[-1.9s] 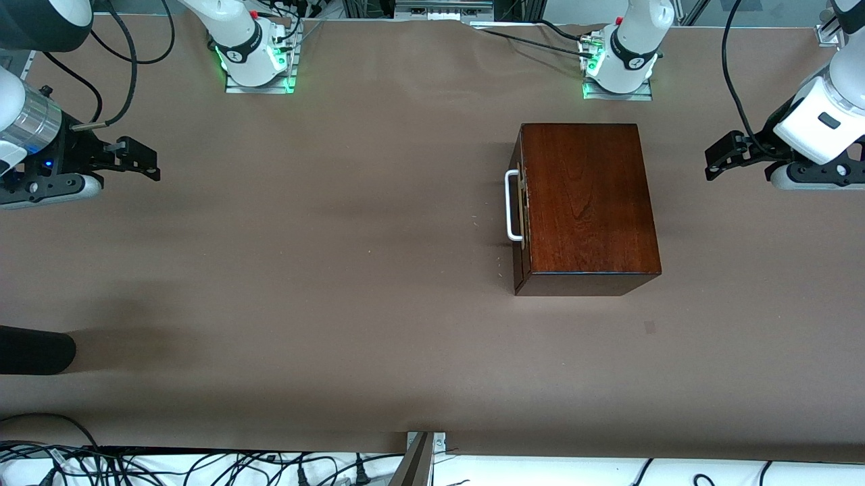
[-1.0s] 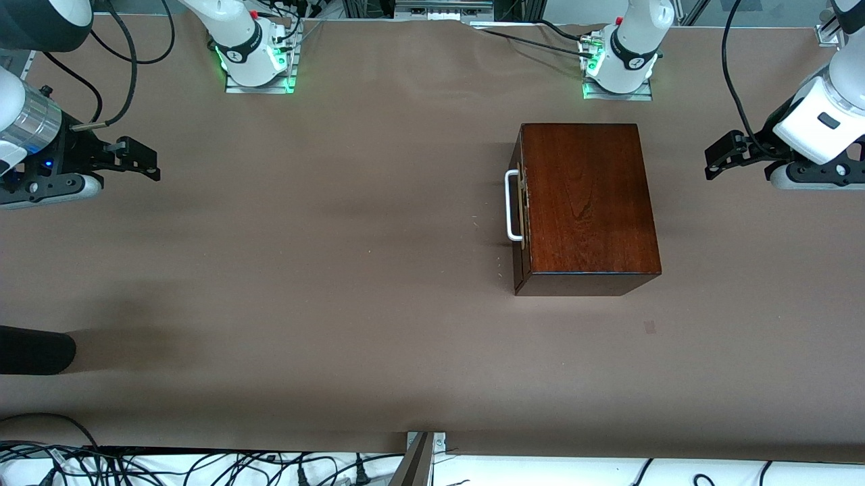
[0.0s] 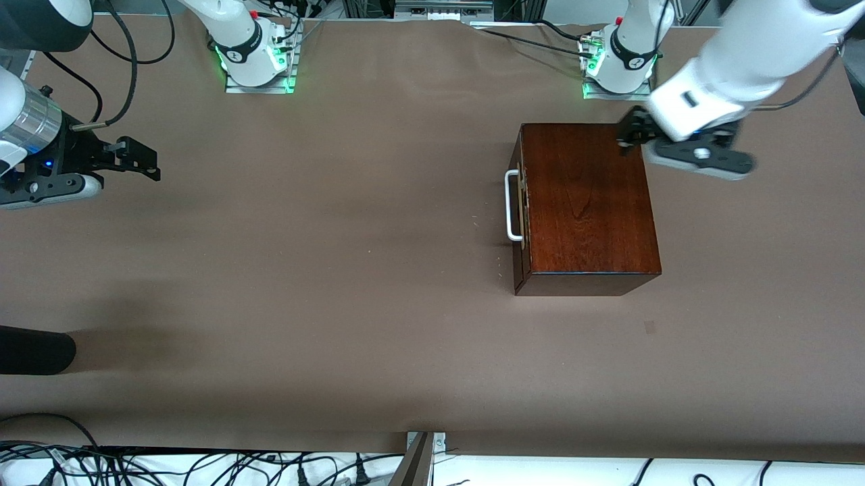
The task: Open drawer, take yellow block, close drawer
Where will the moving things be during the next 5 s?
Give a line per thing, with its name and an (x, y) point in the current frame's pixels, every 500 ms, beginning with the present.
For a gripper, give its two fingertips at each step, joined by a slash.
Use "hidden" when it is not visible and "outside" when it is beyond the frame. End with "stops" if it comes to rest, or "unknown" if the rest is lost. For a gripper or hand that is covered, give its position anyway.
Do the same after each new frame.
robot's left gripper: (629, 151)/(682, 162) (566, 174)/(607, 197) (540, 179)/(578, 204) (495, 181)/(531, 206) (493, 184)/(528, 209) (484, 175)/(521, 195) (491, 187)/(528, 203) (477, 182)/(516, 189) (481, 192)/(519, 198) (477, 194)/(514, 201) (476, 195)/(512, 201)

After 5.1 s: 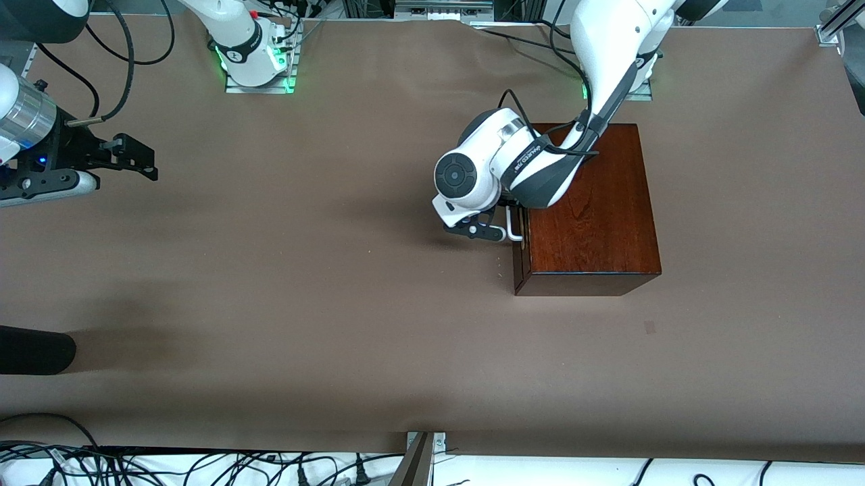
wooden drawer with white handle: (577, 207) (559, 207) (534, 207) (530, 207) stops
robot's left gripper: (476, 195)/(512, 201) (454, 197)/(491, 202) (427, 192)/(464, 197) (420, 188)/(457, 194) (464, 188)/(510, 188) (598, 190)/(650, 188) (706, 187)/(762, 185) (719, 176)/(773, 174) (716, 173)/(770, 171) stops
robot's right gripper: (101, 184)/(154, 176) (101, 184)/(154, 176) (101, 184)/(154, 176) (101, 184)/(154, 177) (101, 184)/(154, 177) (120, 184)/(172, 174) (238, 177)/(282, 153) (378, 167)/(403, 130) (464, 187)/(470, 149) (486, 202)/(484, 167) (488, 209)/(485, 175)

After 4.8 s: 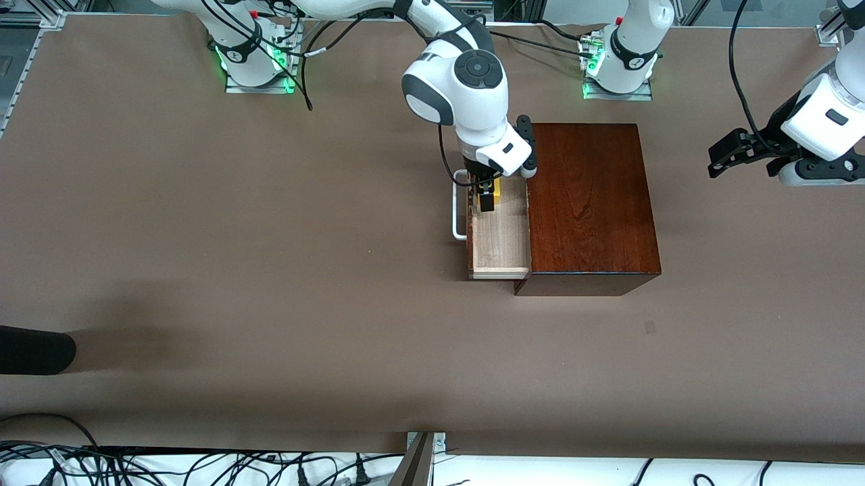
wooden drawer with white handle: (526, 207) (526, 207) (526, 207) (526, 207) (526, 207) (526, 207) (526, 207) (526, 207) (526, 207) (526, 207) (549, 207)
yellow block: (488, 189) (488, 189) (488, 189) (488, 189) (489, 187) (471, 187) (366, 212) (247, 227) (191, 202) (194, 216) (215, 228)
robot's left gripper: (712, 171)/(766, 170) (712, 170)/(766, 169) (711, 169)/(766, 168) (711, 169)/(766, 168) (712, 169)/(766, 168) (712, 169)/(766, 168) (679, 150)/(735, 154) (567, 131)/(611, 154) (449, 163)/(472, 199) (428, 174)/(432, 210) (469, 184)/(470, 221)
robot's right gripper: (487, 209)/(484, 175) (491, 206)/(487, 172) (493, 202)/(489, 168) (491, 203)/(488, 174) (493, 200)/(492, 181) (477, 201)/(480, 179) (356, 225)/(375, 202) (214, 243)/(243, 224) (173, 205)/(202, 198) (179, 219)/(205, 216) (202, 228)/(226, 226)

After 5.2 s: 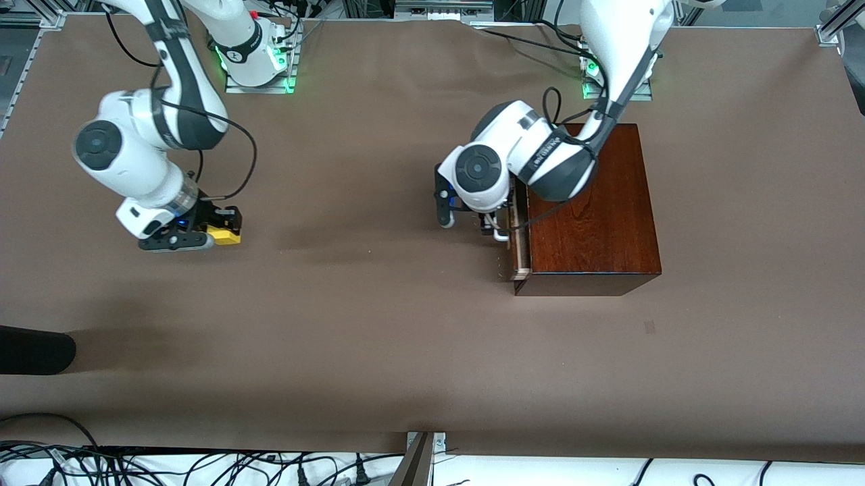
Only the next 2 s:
yellow block: (224, 232) (243, 242) (253, 247) stops
robot's left gripper: (487, 185)/(490, 222) (501, 186)/(505, 224) (509, 158)/(533, 195) (658, 186)/(709, 213) (685, 196)/(743, 202)
robot's right gripper: (214, 234)/(236, 232) (236, 247)/(258, 245) (242, 249)/(262, 247) (238, 248)/(265, 246) (227, 252)/(263, 249)

